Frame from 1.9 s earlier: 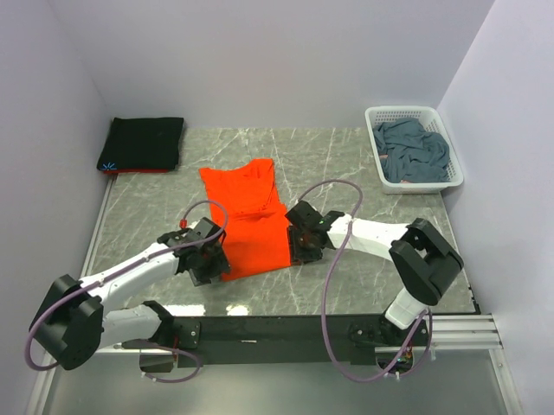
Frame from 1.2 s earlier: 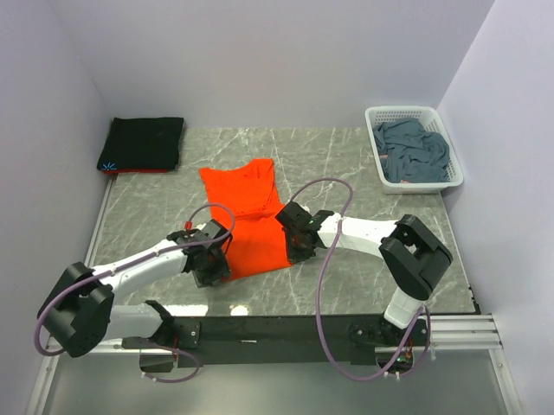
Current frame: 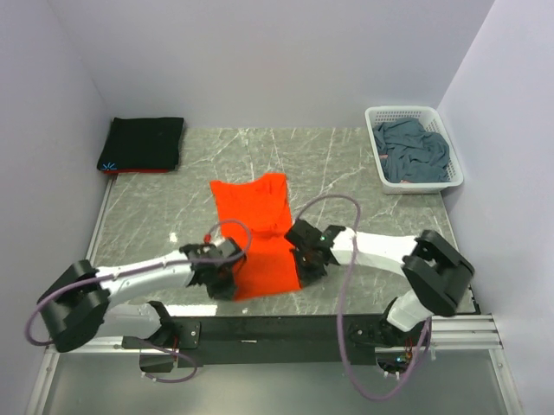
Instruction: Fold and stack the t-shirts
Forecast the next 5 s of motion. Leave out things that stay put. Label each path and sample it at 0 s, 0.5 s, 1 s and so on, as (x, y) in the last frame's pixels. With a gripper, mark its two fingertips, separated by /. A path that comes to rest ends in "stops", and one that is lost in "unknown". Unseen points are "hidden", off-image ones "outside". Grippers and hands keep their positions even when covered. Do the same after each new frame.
orange t-shirt: (258, 236) (265, 261) (262, 247) (260, 244) (258, 242) (256, 239) (255, 239) (254, 234) stops
robot's left gripper: (232, 299)/(232, 299) (237, 306)/(237, 306) (227, 264)/(227, 264) (216, 244)/(216, 244) (212, 232)/(212, 232) (198, 231)/(214, 222) (216, 230)/(229, 223) (216, 217)/(226, 207) (213, 207)/(226, 197) (227, 256)/(239, 249) (224, 263)/(236, 255)
robot's right gripper: (302, 285)/(302, 285) (321, 287)/(321, 287) (306, 237)/(306, 237) (287, 211)/(287, 211) (280, 207)/(280, 207) (279, 203)/(288, 201) (260, 208)/(266, 206) (262, 198)/(266, 201) (272, 188)/(276, 191) (272, 232)/(274, 234) (288, 247)/(290, 249)

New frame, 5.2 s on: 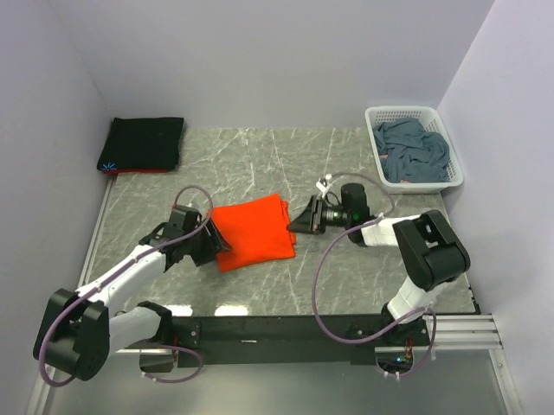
robot's left gripper: (217, 257)/(231, 248) (193, 243)/(210, 231) (173, 237)/(196, 221) (154, 243)/(177, 223) (154, 247)/(175, 227) (157, 246)/(179, 226) (173, 247)/(192, 227) (198, 249)/(212, 229) (215, 248)/(226, 228) (219, 246)/(227, 228) (224, 243)/(225, 242)
robot's right gripper: (287, 227)/(289, 229) (270, 213)/(272, 215) (284, 208)/(289, 210) (239, 246)/(250, 238) (216, 270)/(224, 260) (225, 266)/(227, 264) (228, 261)/(228, 261) stops

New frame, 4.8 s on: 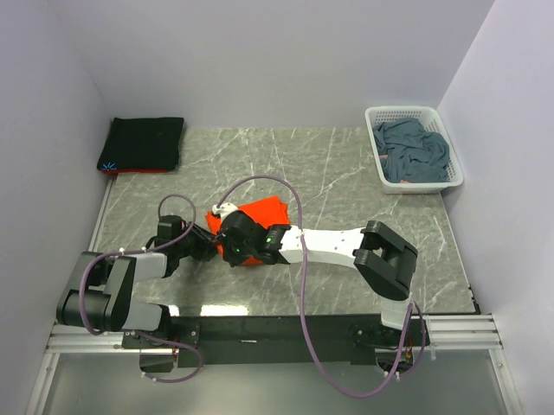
orange t-shirt: (249, 231) (244, 225) (236, 213) (216, 177) (195, 150) (169, 137) (152, 134) (144, 134) stops
robot's left gripper: (222, 245)/(225, 239) (223, 237)/(223, 237) (210, 204)/(210, 204) (194, 162)/(194, 162) (176, 135)/(176, 135) (145, 123)/(145, 123) (121, 118)/(121, 118) (116, 130)/(117, 130) (114, 131)/(115, 131) (111, 135)/(114, 135) (100, 139)/(126, 132)
robot's right gripper: (225, 257)/(225, 257) (223, 265)/(234, 257) (271, 265)/(288, 256) (299, 265)/(322, 257) (302, 255)/(326, 249) (298, 253)/(322, 246) (298, 252)/(321, 245) (299, 255)/(322, 248) (299, 257)/(321, 250) (300, 258)/(322, 251) (303, 255)/(325, 248)

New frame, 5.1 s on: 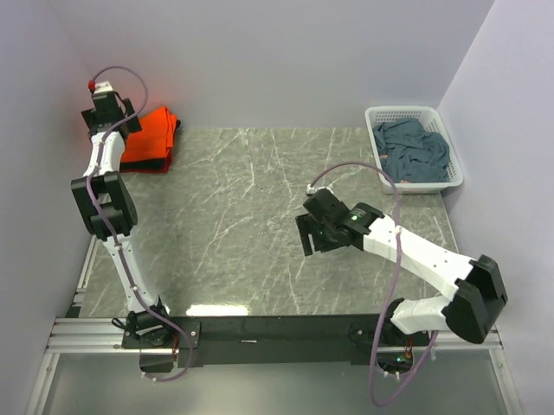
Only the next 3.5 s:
robot's left gripper: (106, 134)/(132, 126) (144, 141)/(168, 132) (158, 142)/(182, 138) (162, 158)/(184, 155) (165, 138)/(192, 130) (110, 202)/(140, 184) (106, 234)/(132, 215) (115, 237)/(141, 220)
robot's right gripper: (306, 249)/(329, 243) (315, 248)/(338, 244) (317, 251)/(340, 247) (316, 250)/(339, 247) (338, 231)/(363, 230) (399, 219)/(428, 229) (404, 230)/(431, 241) (396, 229)/(424, 236)

